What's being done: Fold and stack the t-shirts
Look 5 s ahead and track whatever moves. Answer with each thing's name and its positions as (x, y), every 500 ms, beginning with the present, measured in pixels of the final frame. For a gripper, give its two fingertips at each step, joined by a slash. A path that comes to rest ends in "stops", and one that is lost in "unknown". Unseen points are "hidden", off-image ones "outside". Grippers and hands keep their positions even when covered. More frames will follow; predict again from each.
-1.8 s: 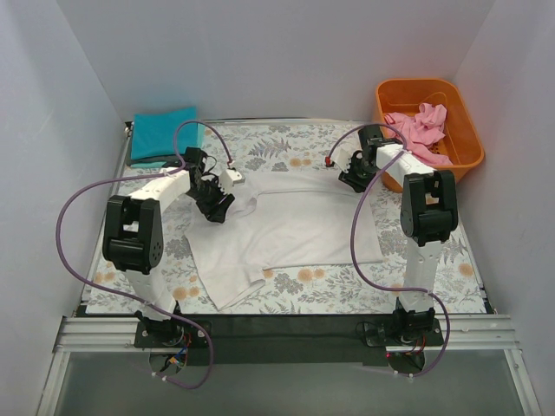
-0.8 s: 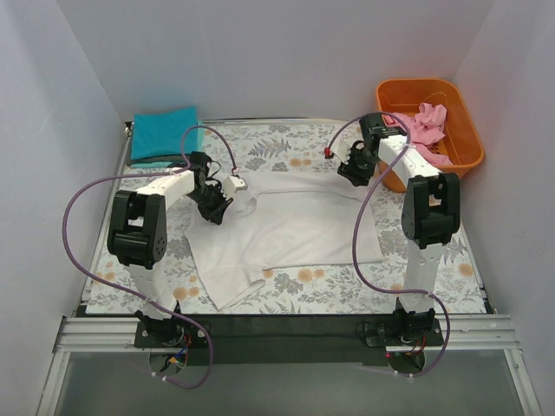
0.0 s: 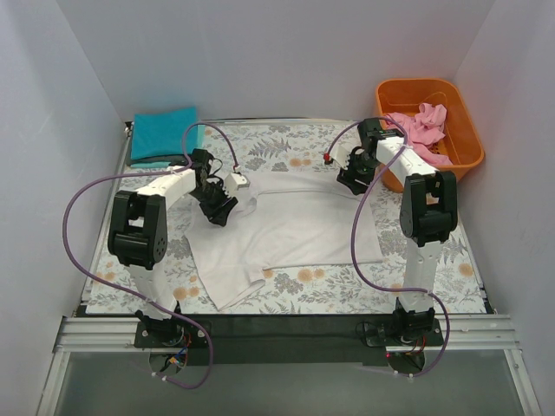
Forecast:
white t-shirt: (277, 227) (277, 227) (277, 227) (279, 226) (280, 225) (280, 225) (280, 226) (280, 227) (280, 228) (276, 218) (274, 213)
robot's left gripper: (221, 216)/(225, 225) (222, 219)/(223, 221) (222, 219)/(223, 221) (223, 216)/(224, 217) (220, 215)/(221, 216) (220, 213)/(221, 215) (220, 215)/(221, 216) (218, 223)/(220, 227) (204, 187)/(212, 191) (204, 188)/(209, 189) (206, 172)/(217, 175)
robot's right gripper: (355, 194)/(358, 180) (356, 196)/(359, 181) (355, 198)/(358, 184) (356, 195)/(357, 193) (358, 193)/(359, 186) (359, 185)/(359, 184) (361, 183)/(361, 181) (363, 196)/(364, 186) (353, 163)/(355, 156) (353, 178)/(356, 171) (351, 177)/(360, 160)

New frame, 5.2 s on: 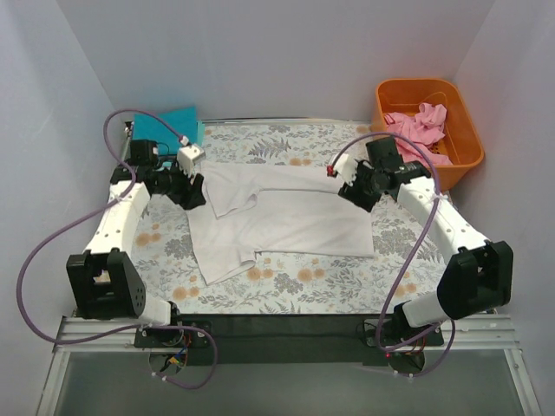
robot's left gripper: (196, 193)/(207, 203) (199, 252)/(206, 263) (201, 254)/(204, 260) (199, 265)/(200, 267) (196, 240)/(197, 243) (201, 209)/(202, 211) (201, 204)/(202, 205) (197, 195)/(204, 202) (200, 226)/(211, 229) (205, 222)/(213, 222) (210, 204)/(212, 204)
robot's right gripper: (356, 206)/(362, 190) (361, 261)/(365, 245) (362, 255)/(364, 247) (366, 251)/(367, 249) (371, 238)/(372, 237) (367, 213)/(367, 211) (362, 203)/(363, 202) (359, 202)/(365, 185) (359, 204)/(365, 194) (359, 209)/(365, 198) (360, 208)/(366, 199)

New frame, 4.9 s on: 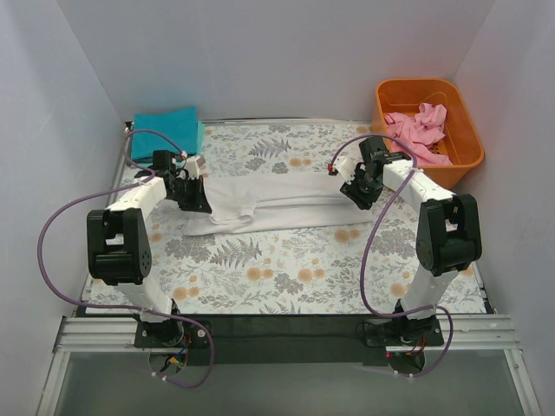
white t-shirt: (277, 203) (277, 203) (277, 203) (279, 203) (281, 209) (283, 215) (285, 221) (282, 215) (281, 214) (277, 199) (277, 196)
robot's left gripper: (210, 211)/(212, 211) (210, 181)/(213, 181) (204, 175)/(211, 174) (214, 201)/(221, 199) (208, 191)/(216, 192) (210, 214)/(214, 214) (229, 167)/(232, 168) (238, 159)/(246, 159) (248, 178)/(252, 178) (256, 156)/(263, 157) (240, 140)/(257, 148)
robot's right gripper: (360, 208)/(366, 199) (360, 210)/(366, 200) (355, 208)/(360, 199) (347, 203)/(352, 197) (351, 268)/(354, 257) (350, 247)/(353, 242) (334, 263)/(336, 257) (315, 246)/(316, 240) (313, 255)/(315, 252) (294, 244)/(299, 238) (314, 242)/(316, 224)

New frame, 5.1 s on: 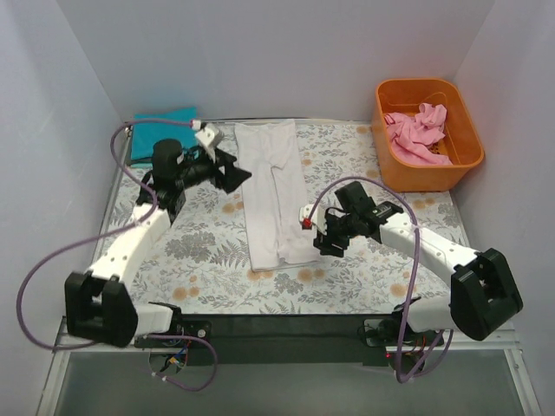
white t-shirt: (277, 196) (277, 196) (275, 198) (274, 200) (272, 202) (271, 194) (271, 183) (270, 181) (270, 179) (270, 177) (270, 174)
robot's left gripper: (237, 159)/(252, 172) (255, 258)/(257, 276) (257, 262)/(259, 276) (258, 269)/(259, 272) (252, 271)/(252, 274) (250, 241)/(250, 244) (246, 197)/(246, 200) (243, 177)/(245, 183) (234, 161)/(244, 171) (252, 184)/(255, 185) (252, 180)/(255, 178)
robot's right gripper: (320, 253)/(321, 236) (321, 273)/(316, 255) (315, 265)/(312, 258) (314, 264)/(313, 262) (313, 261)/(313, 259) (308, 241)/(308, 239) (302, 200)/(302, 198) (296, 182)/(296, 177) (301, 172)/(303, 161) (285, 179)/(287, 177) (287, 177)/(289, 176)

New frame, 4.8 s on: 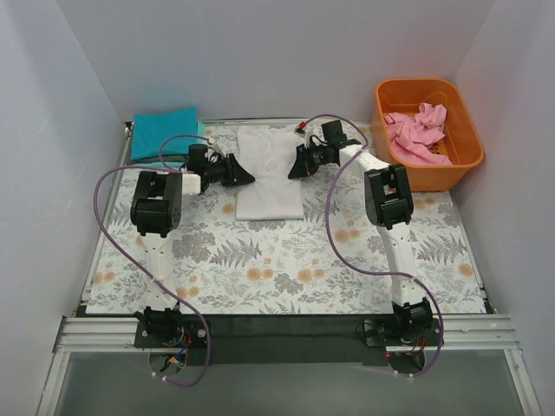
white t-shirt: (270, 173) (270, 174) (269, 177) (269, 181) (270, 185) (270, 185) (270, 185) (270, 205) (268, 212) (264, 215) (261, 218)
robot's left gripper: (252, 180)/(255, 179) (249, 186)/(253, 184) (249, 211)/(253, 208) (247, 224)/(251, 221) (234, 212)/(242, 222) (245, 223)/(249, 237) (247, 225)/(248, 230) (252, 241)/(252, 244) (247, 264)/(247, 267) (236, 221)/(237, 224) (224, 193)/(231, 199)
robot's right gripper: (288, 178)/(289, 176) (291, 180)/(296, 177) (283, 219)/(286, 218) (292, 238)/(295, 236) (311, 231)/(314, 214) (301, 230)/(300, 212) (299, 227)/(298, 223) (304, 241)/(303, 239) (308, 256)/(308, 254) (297, 223)/(297, 221) (288, 194)/(292, 174)

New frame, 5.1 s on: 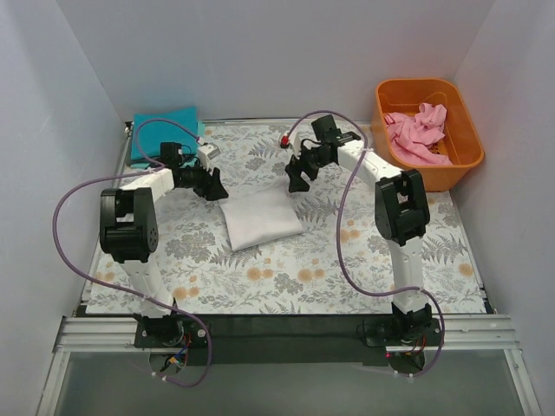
white t-shirt: (260, 218) (266, 234) (271, 248) (271, 251) (271, 251) (271, 258) (271, 262) (271, 256) (271, 250) stops
robot's left gripper: (221, 189)/(229, 195) (238, 201)/(244, 204) (248, 256)/(252, 260) (255, 219)/(259, 233) (265, 214)/(268, 228) (273, 236)/(273, 239) (273, 238)/(273, 241) (273, 228)/(273, 231) (274, 217)/(275, 220) (275, 217)/(275, 220) (250, 178)/(258, 188)
robot's right gripper: (289, 190)/(294, 173) (272, 215)/(275, 208) (286, 266)/(288, 259) (290, 190)/(293, 185) (272, 207)/(275, 203) (272, 215)/(275, 211) (270, 229)/(271, 225) (269, 236)/(269, 235) (270, 232)/(271, 231) (285, 201)/(292, 193) (301, 188)/(306, 182)

